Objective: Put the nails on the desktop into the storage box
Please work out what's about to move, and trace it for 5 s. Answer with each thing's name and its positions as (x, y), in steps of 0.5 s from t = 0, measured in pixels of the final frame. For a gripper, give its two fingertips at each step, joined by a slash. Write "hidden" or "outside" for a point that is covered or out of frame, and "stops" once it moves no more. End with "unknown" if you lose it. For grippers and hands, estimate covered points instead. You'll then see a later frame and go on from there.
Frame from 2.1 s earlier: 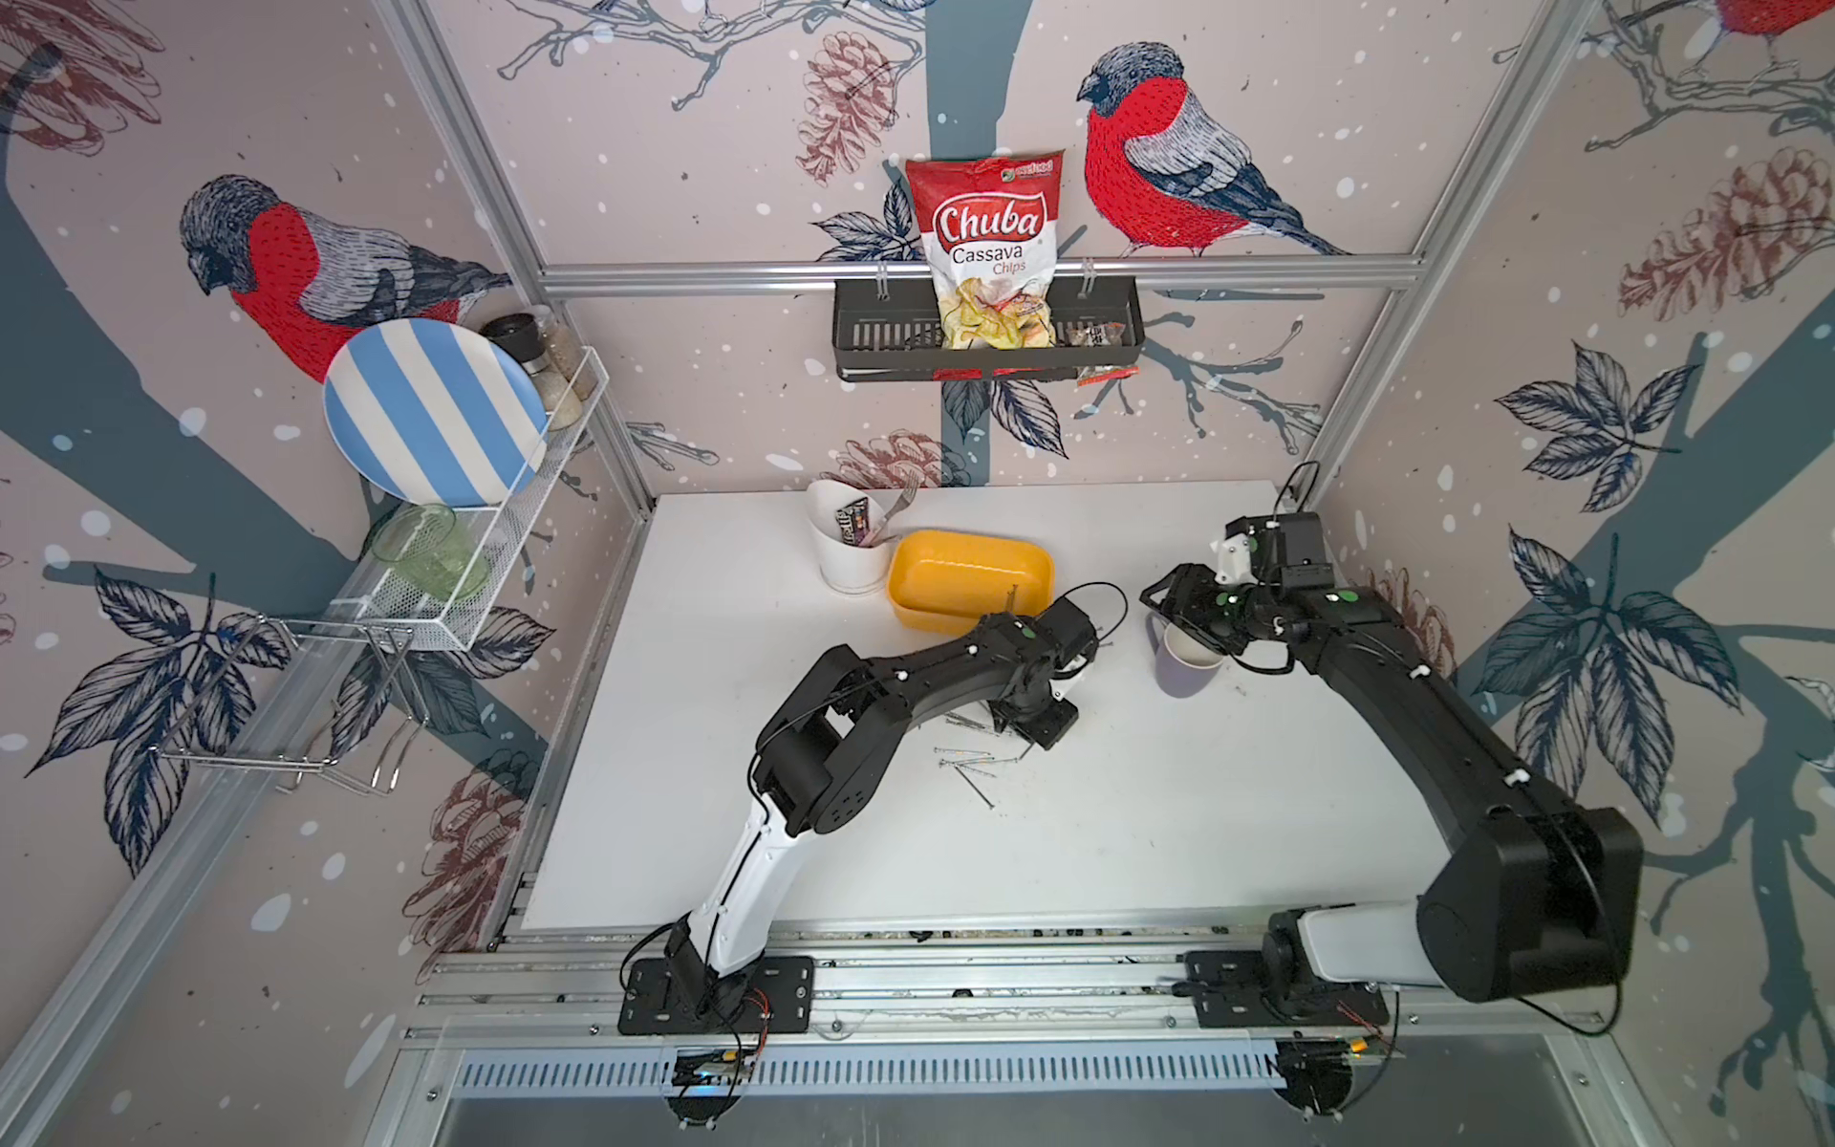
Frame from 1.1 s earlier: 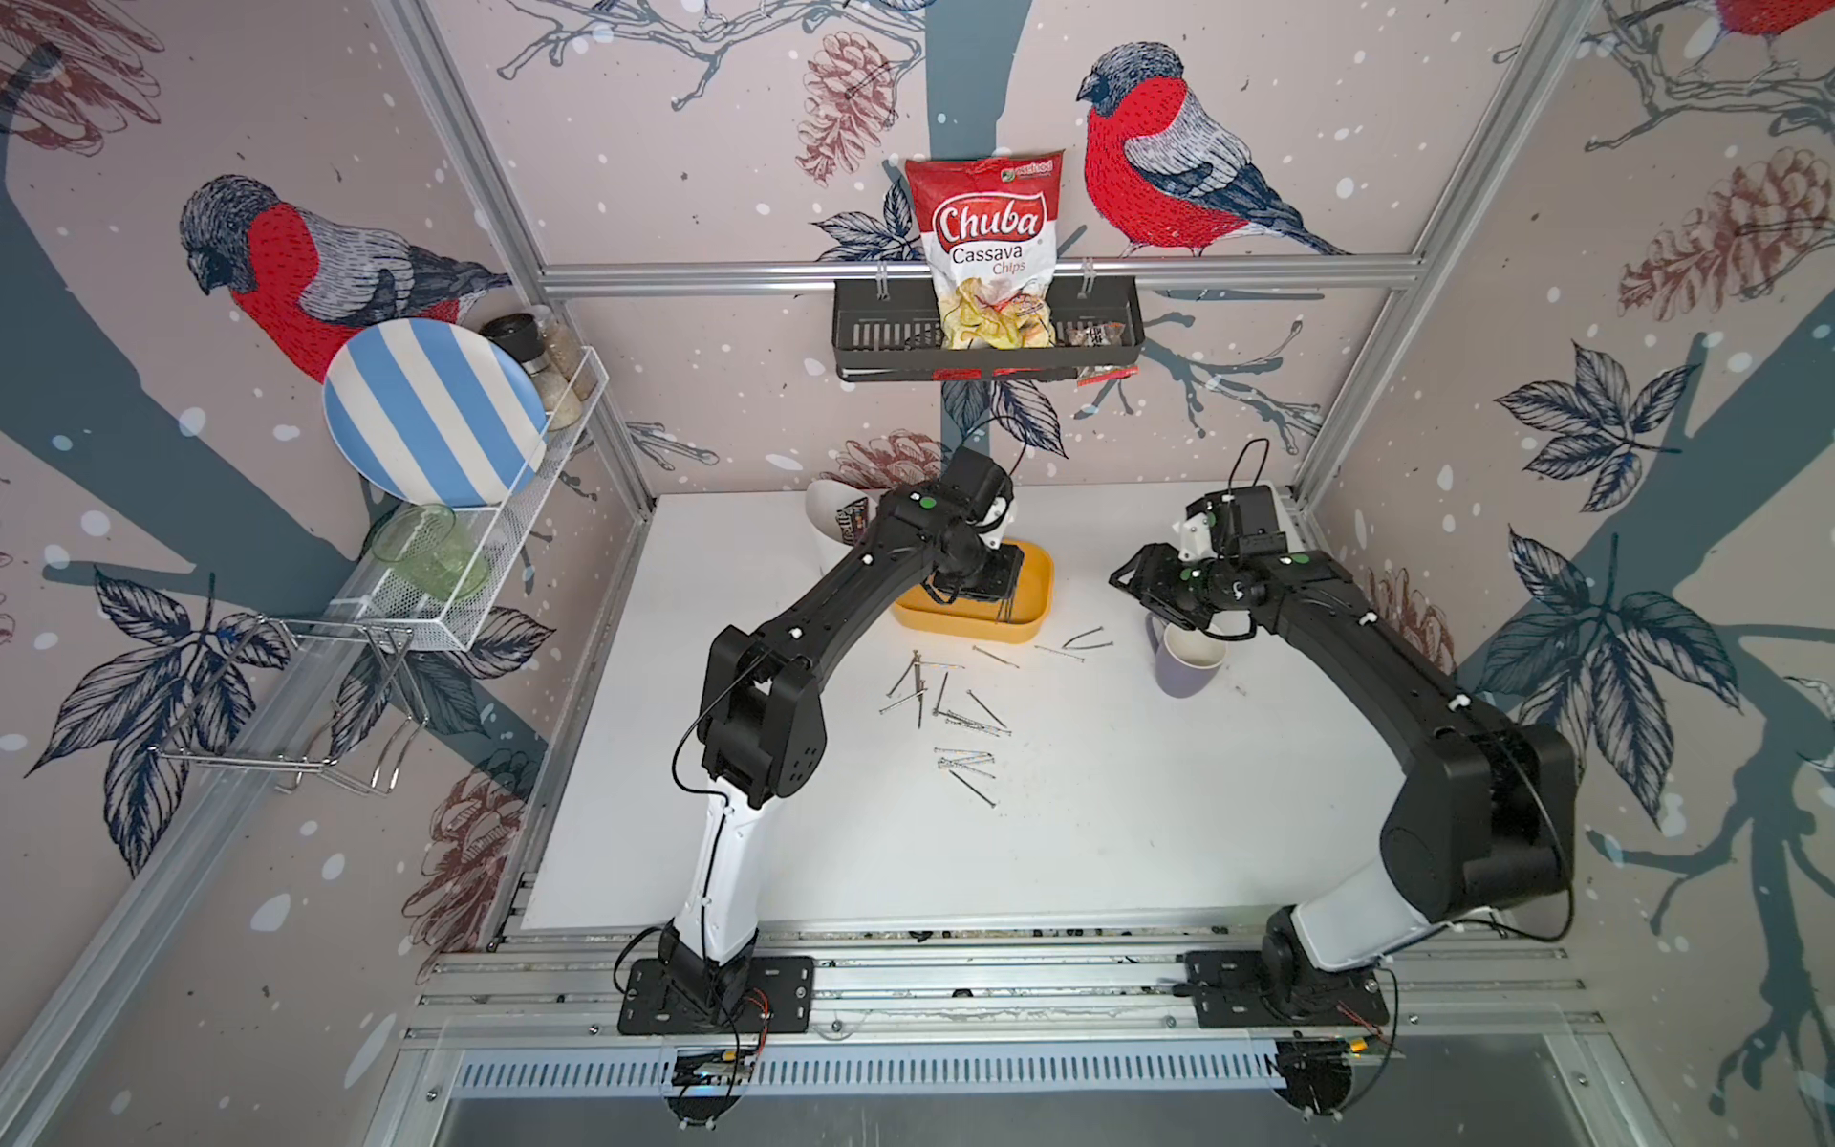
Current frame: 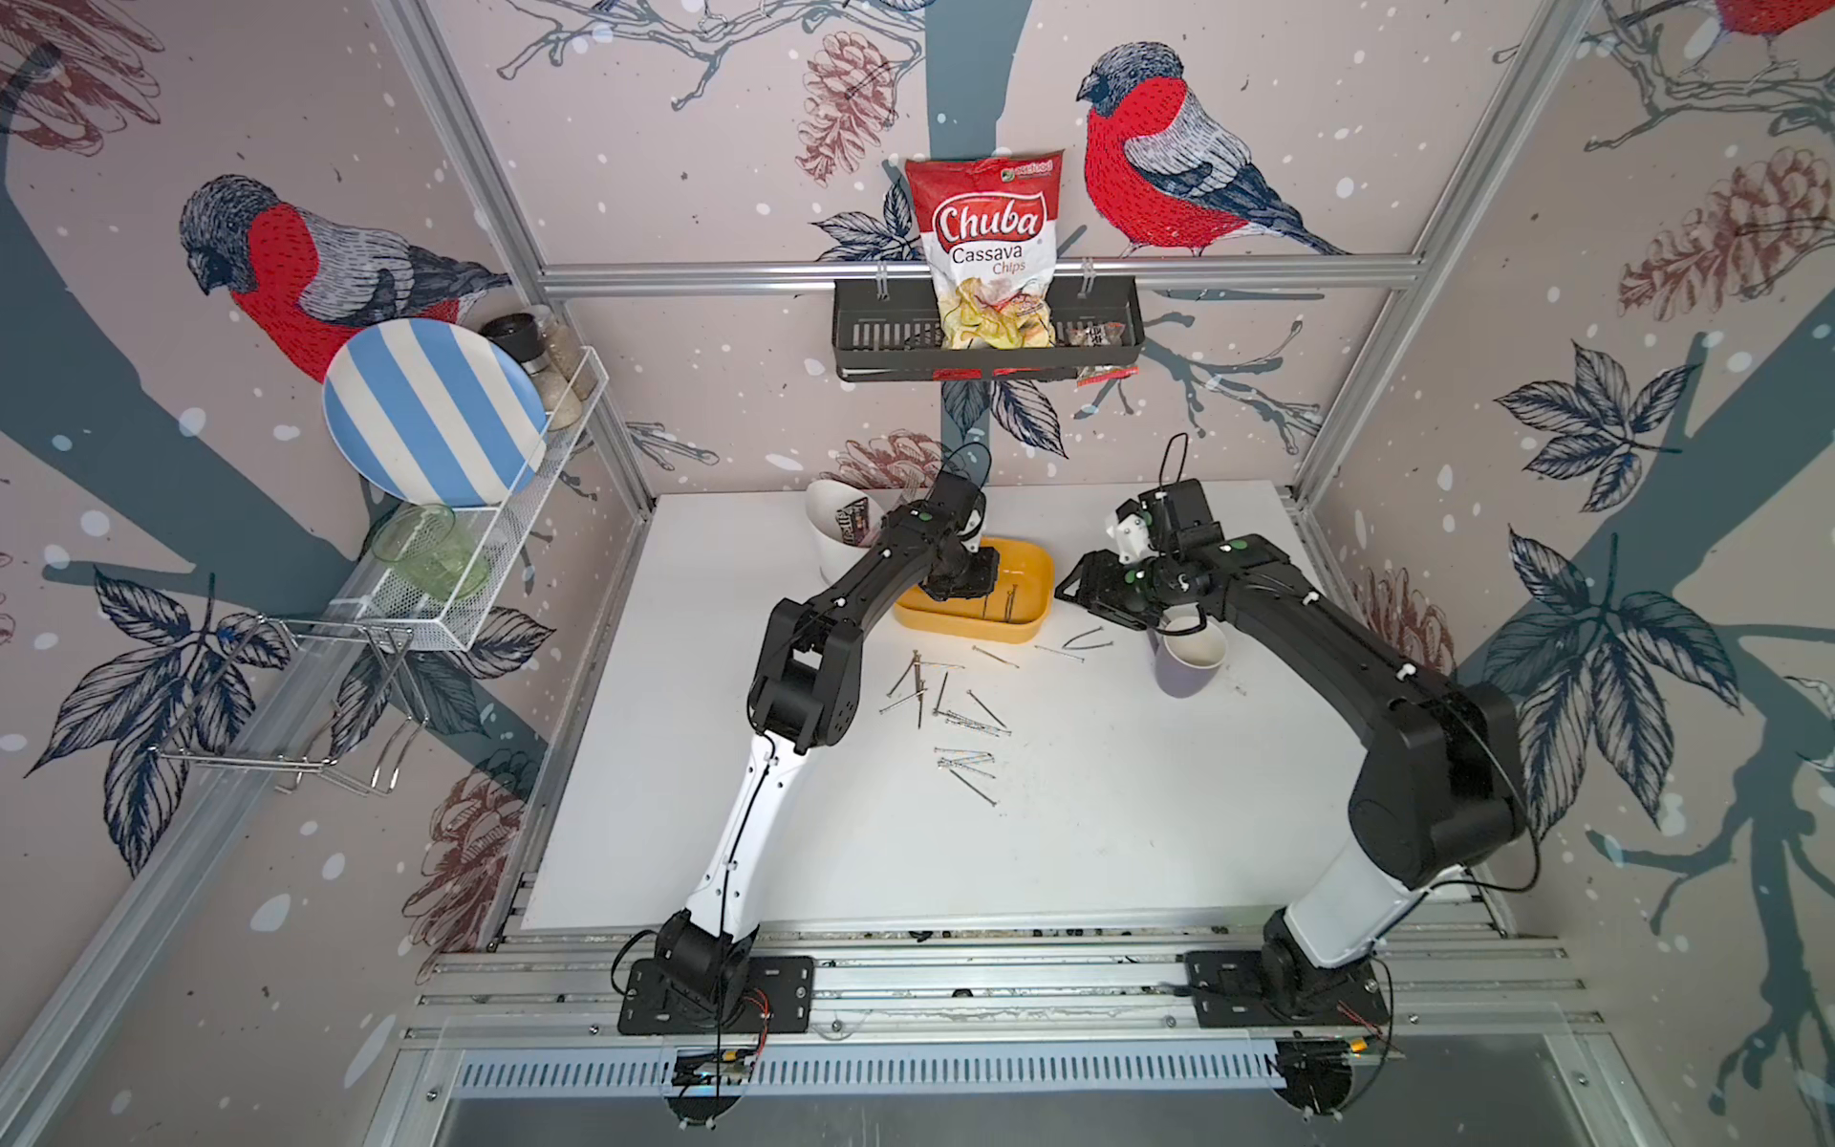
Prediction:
robot's left gripper: (989, 589)/(990, 589) (987, 597)/(1006, 596) (972, 576)/(1005, 574) (913, 649)/(955, 646) (892, 672)/(937, 667) stops
robot's right gripper: (1058, 592)/(1090, 607) (1054, 594)/(1087, 607) (1037, 620)/(1073, 620) (990, 690)/(1021, 672) (967, 700)/(994, 681) (970, 709)/(995, 692) (969, 705)/(986, 693) (967, 695)/(971, 693) (977, 676)/(979, 674) (997, 589)/(999, 588) (1021, 545)/(1024, 546)

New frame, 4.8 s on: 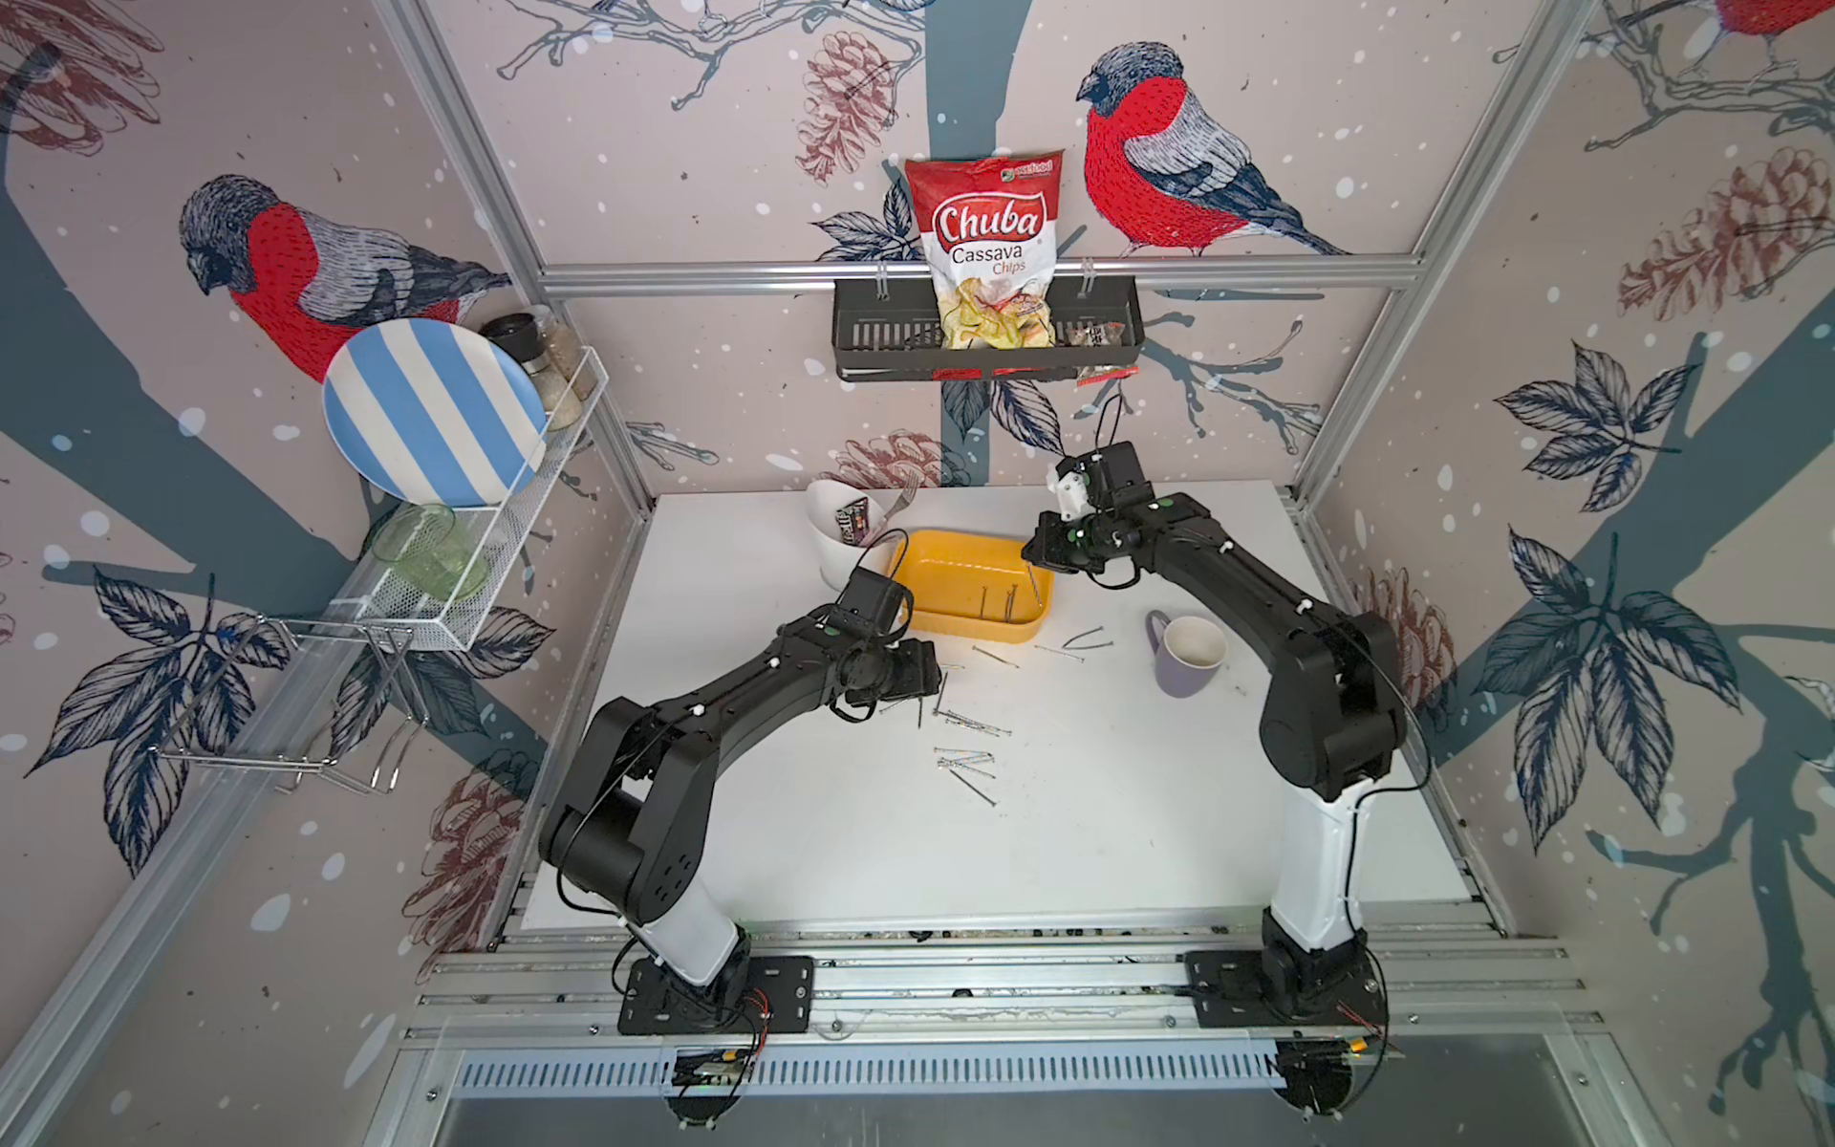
robot's left gripper: (891, 685)/(939, 677) (896, 682)/(945, 674) (899, 678)/(946, 672) (899, 678)/(947, 673) (897, 685)/(946, 677) (900, 729)/(950, 721) (899, 776)/(953, 769) (873, 785)/(925, 765) (849, 785)/(896, 753) stops
robot's right gripper: (1022, 554)/(1024, 554) (1016, 551)/(1019, 552) (1002, 571)/(1007, 575) (1004, 553)/(1016, 560) (999, 586)/(1015, 588) (1000, 668)/(1019, 662) (1005, 714)/(1024, 705) (975, 808)/(993, 790) (965, 808)/(984, 788) stops

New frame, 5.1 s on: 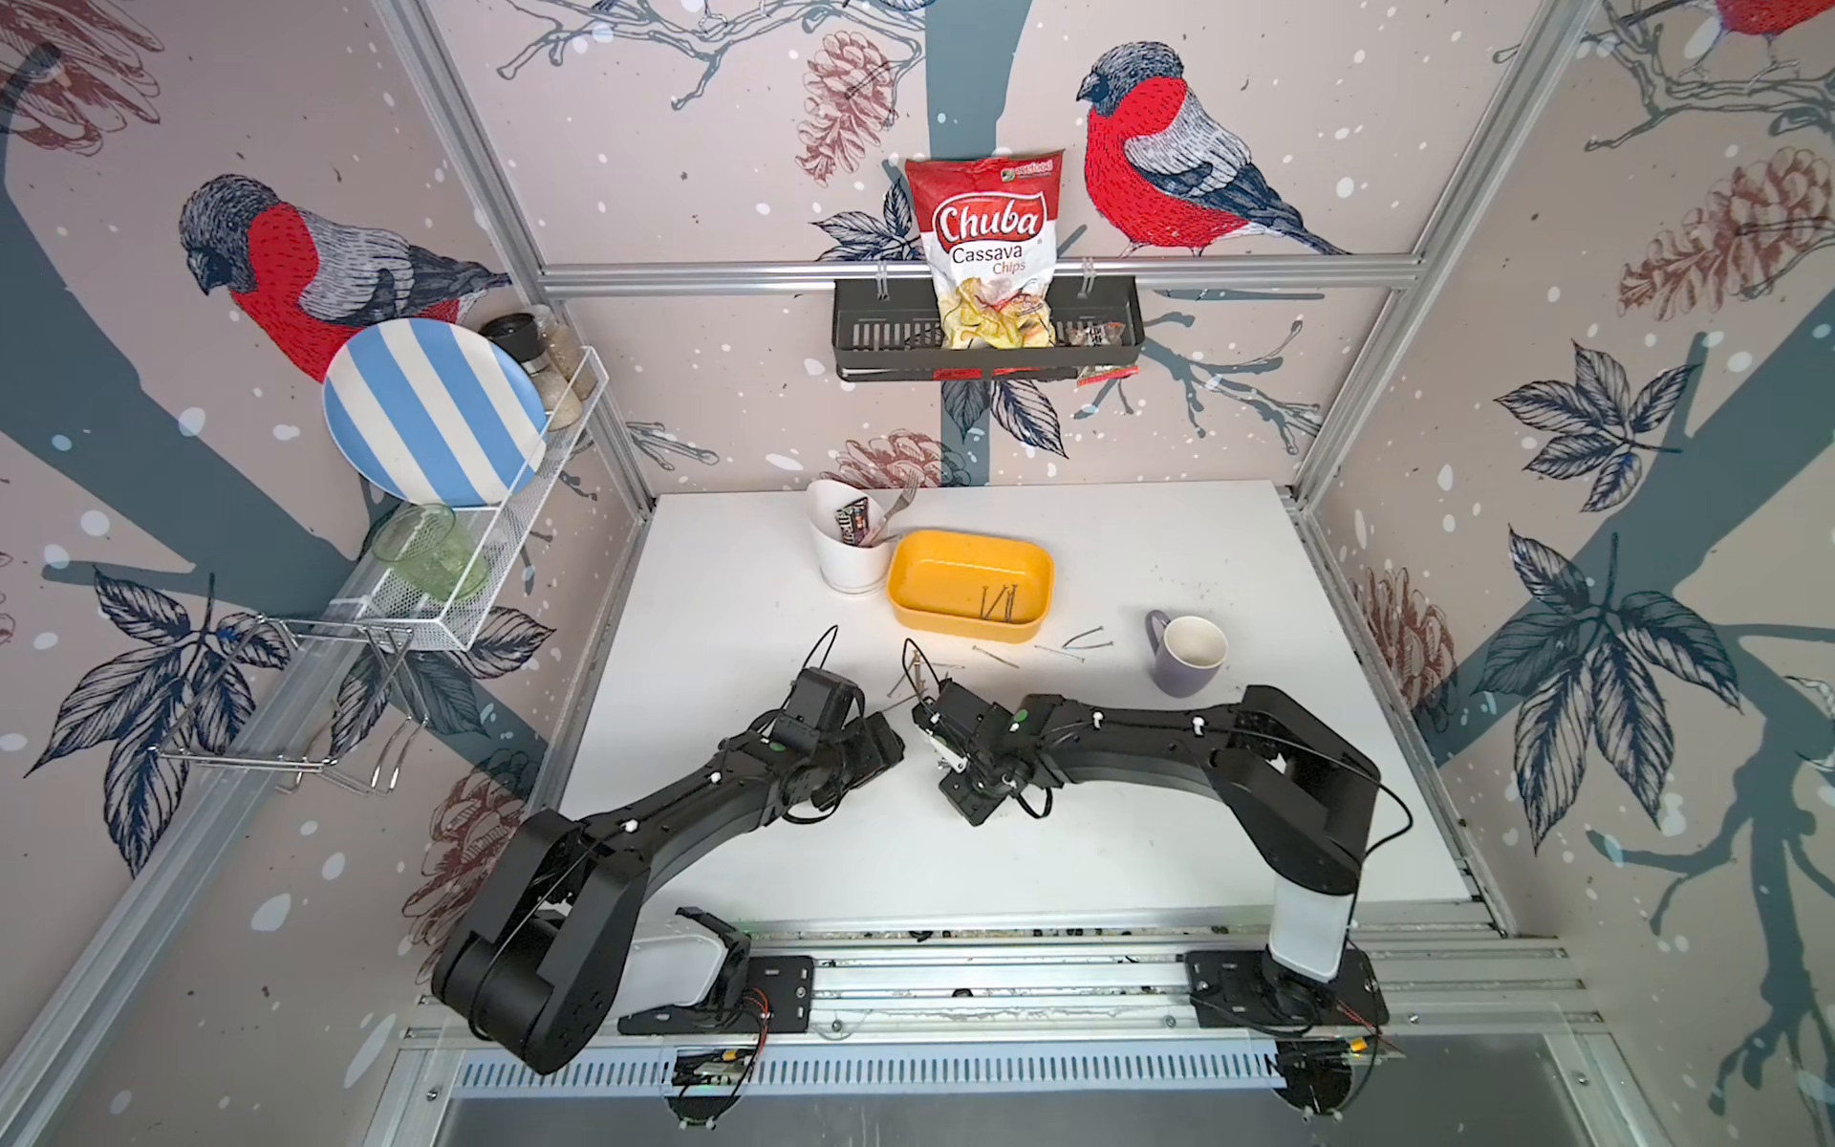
thin metal nail: hidden hidden hidden (1012, 725) (1029, 751) (1029, 753) (1029, 754) (1026, 754) hidden hidden (1009, 582)
robot's right gripper: (970, 795)/(973, 791) (978, 777)/(979, 776) (997, 651)/(998, 650) (1017, 576)/(1018, 576) (994, 622)/(1014, 623) (1006, 728)/(1032, 719) (1012, 745)/(1034, 735) (1017, 742)/(1019, 740) (1016, 694)/(1017, 694) (1027, 565)/(1029, 565) (1009, 558)/(1010, 559)

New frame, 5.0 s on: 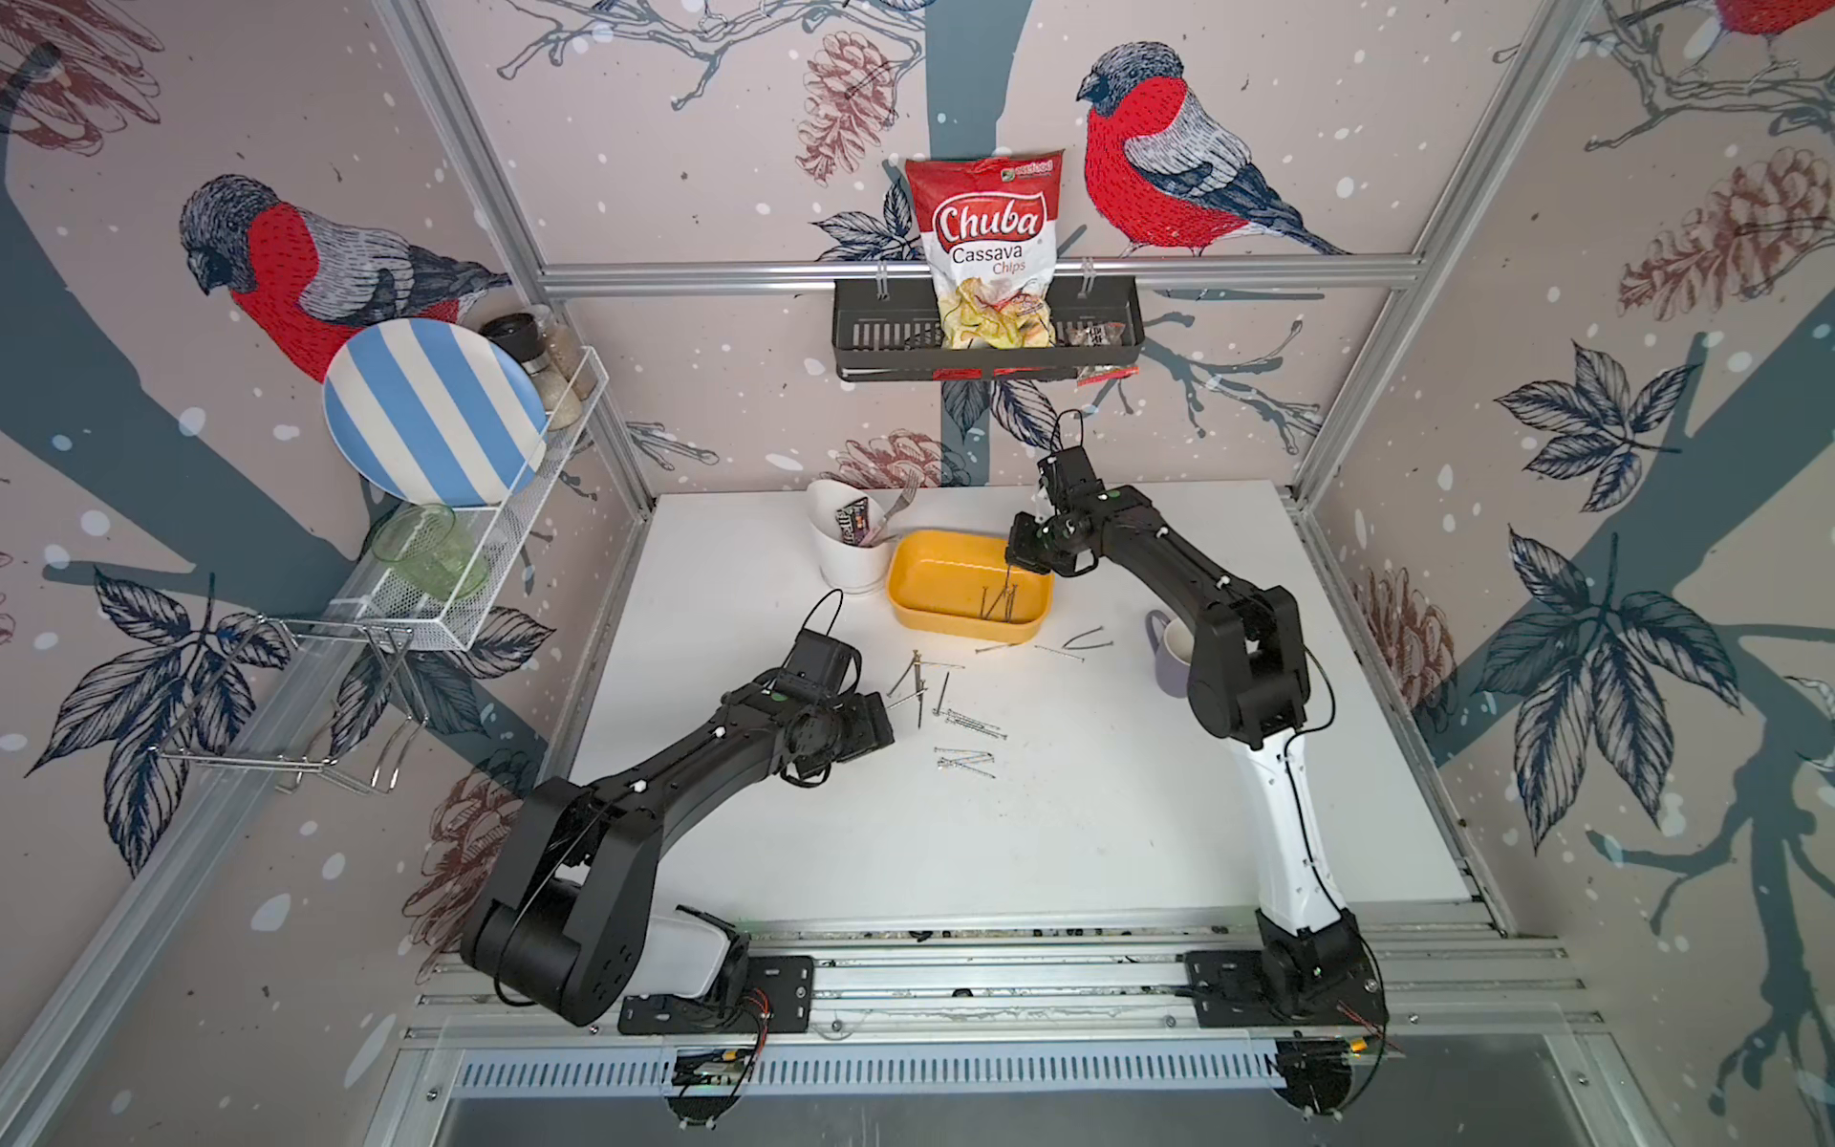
robot's left gripper: (835, 752)/(889, 729) (841, 733)/(895, 713) (845, 726)/(897, 706) (872, 660)/(922, 641) (880, 658)/(930, 640) (875, 671)/(925, 652) (868, 684)/(918, 663) (865, 692)/(916, 670) (860, 709)/(910, 686) (854, 723)/(905, 700) (852, 729)/(903, 705)
robot's right gripper: (1009, 558)/(1010, 559) (1007, 584)/(1008, 585) (1006, 571)/(1018, 576) (1030, 569)/(1048, 571) (1056, 637)/(1080, 635) (1065, 651)/(1090, 650) (1061, 660)/(1085, 659) (1048, 656)/(1070, 653) (1043, 675)/(1062, 670) (1028, 683)/(1045, 677) (1015, 700)/(1031, 693)

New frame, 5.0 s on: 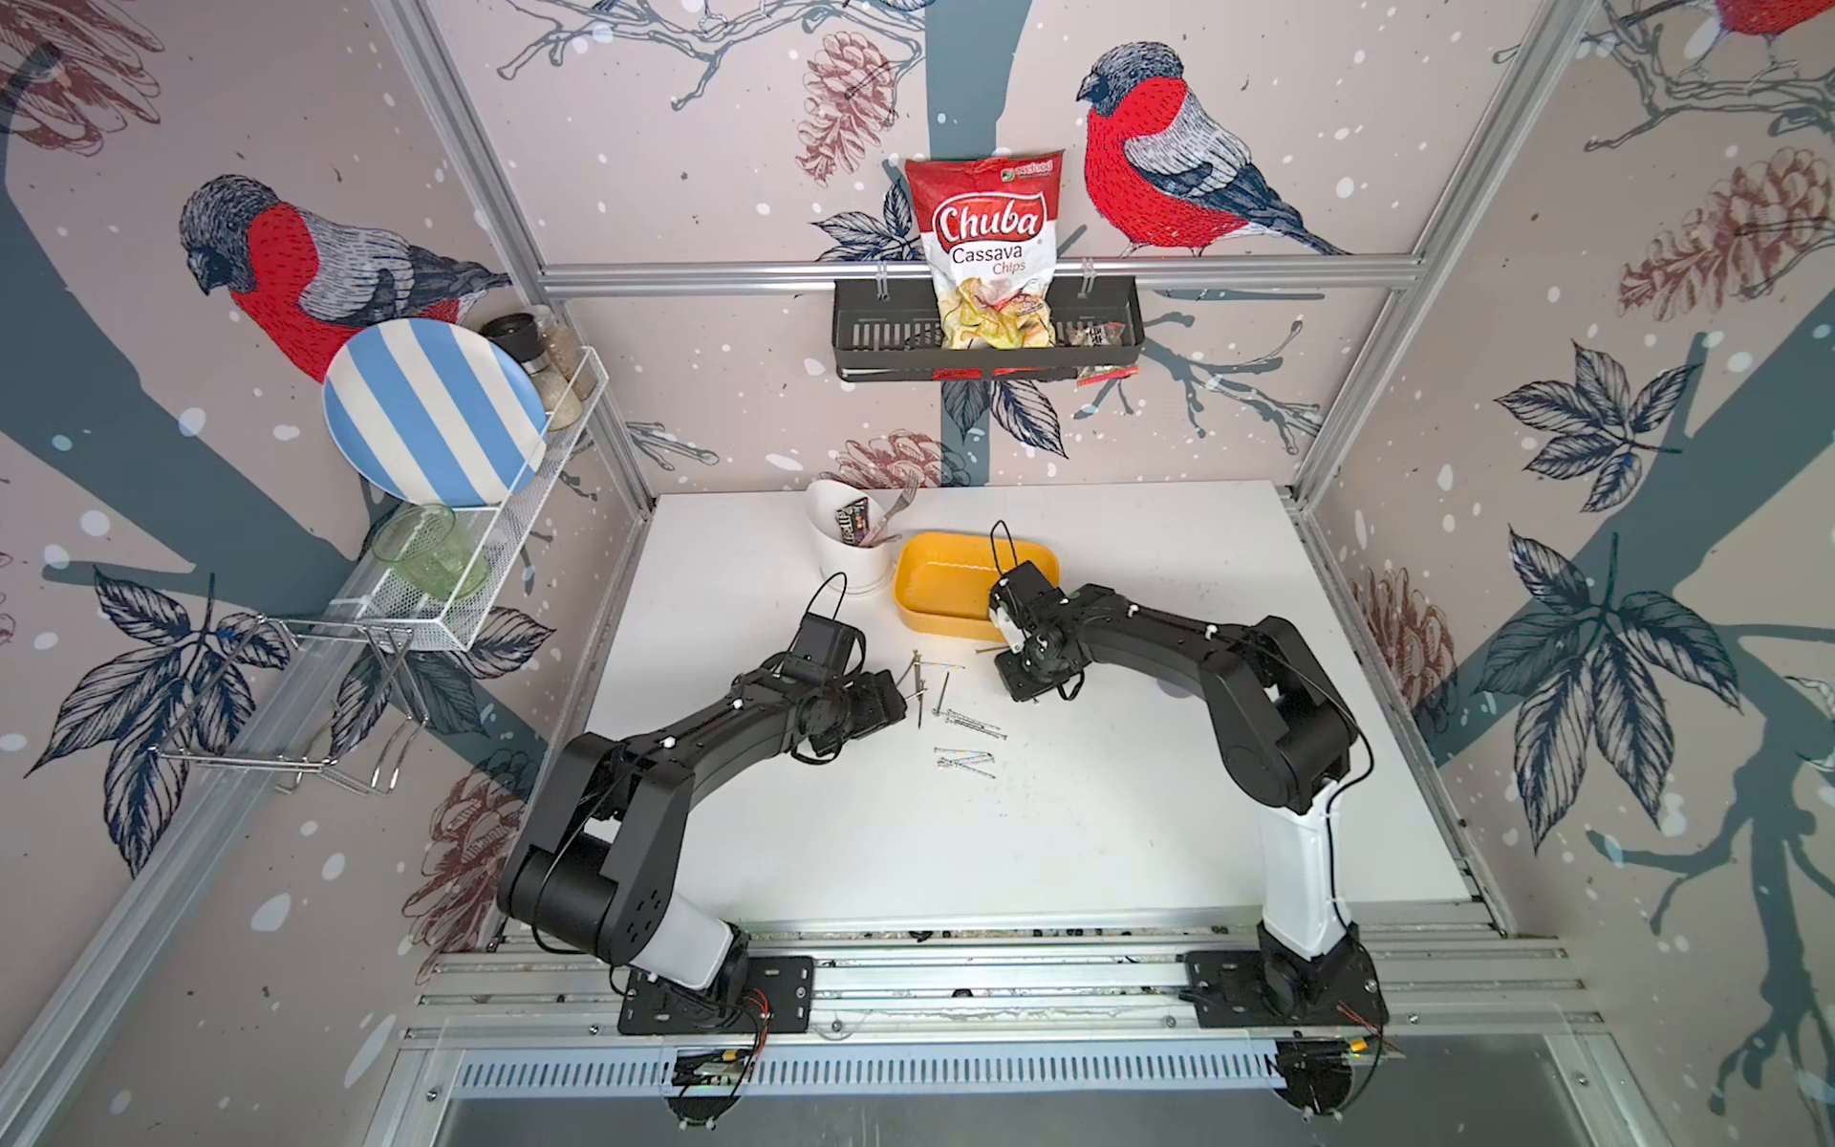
robot's left gripper: (852, 729)/(903, 705) (852, 729)/(903, 705) (849, 736)/(900, 712) (849, 732)/(900, 708) (851, 723)/(902, 699) (852, 722)/(904, 699) (856, 717)/(907, 693) (871, 685)/(923, 667) (919, 656)/(972, 651) (948, 653)/(994, 667) (964, 641)/(1006, 660)
robot's right gripper: (1015, 699)/(1031, 692) (1010, 709)/(1022, 703) (1012, 707)/(1014, 706) (1017, 702)/(1019, 702) (1012, 633)/(1014, 633) (1017, 582)/(1018, 582) (1015, 604)/(1027, 606) (1015, 545)/(1029, 548) (1037, 556)/(1051, 560) (1055, 539)/(1071, 543) (1063, 511)/(1081, 514)

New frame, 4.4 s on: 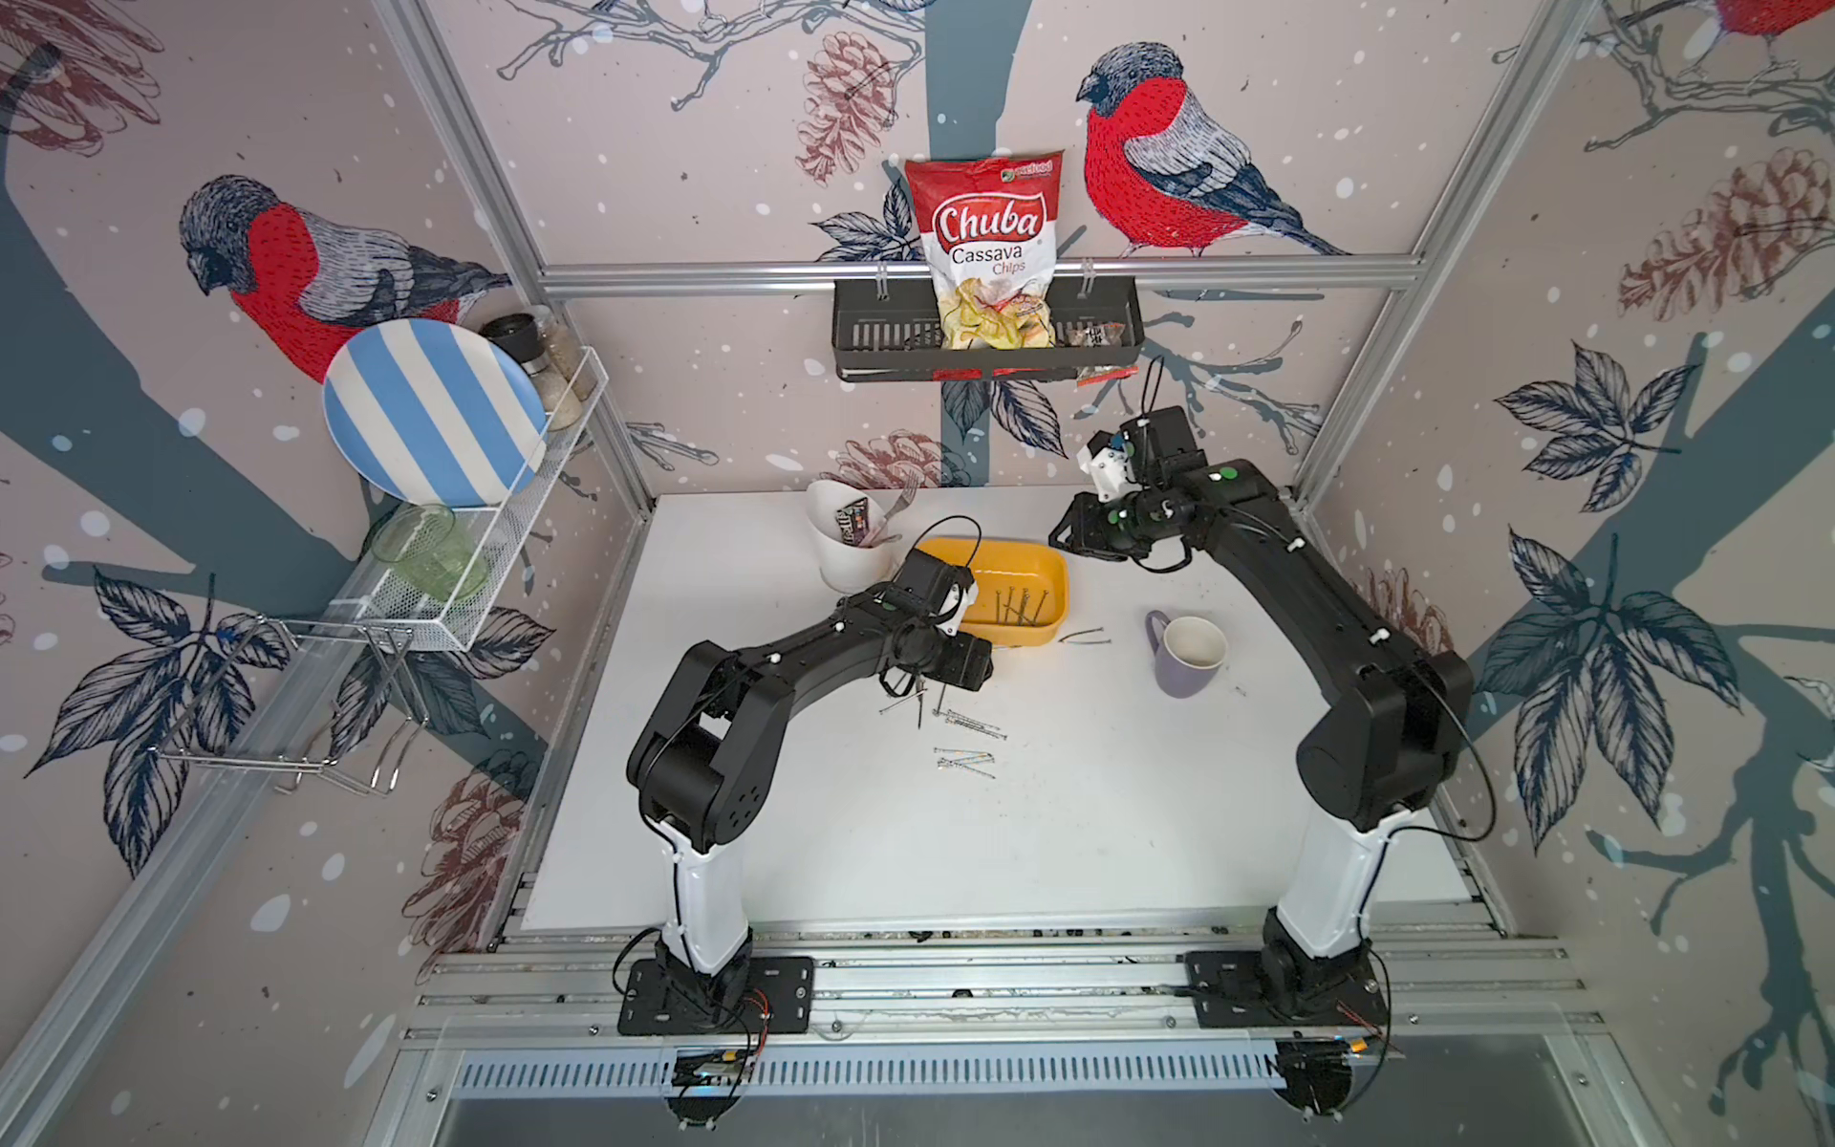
robot's left gripper: (943, 658)/(990, 671) (966, 641)/(1008, 659) (957, 648)/(1000, 668) (958, 653)/(1001, 672) (975, 640)/(1015, 661) (998, 668)/(1024, 685) (1003, 658)/(1015, 665) (996, 670)/(999, 672) (996, 679)/(997, 680) (980, 710)/(981, 710) (977, 690)/(977, 691)
robot's right gripper: (1050, 539)/(1066, 542) (1065, 511)/(1084, 514) (1052, 524)/(1070, 528) (1045, 538)/(1065, 541) (1058, 548)/(1078, 551) (1035, 554)/(1056, 557) (1031, 549)/(1052, 552) (1032, 553)/(1053, 556) (1039, 564)/(1061, 568) stops

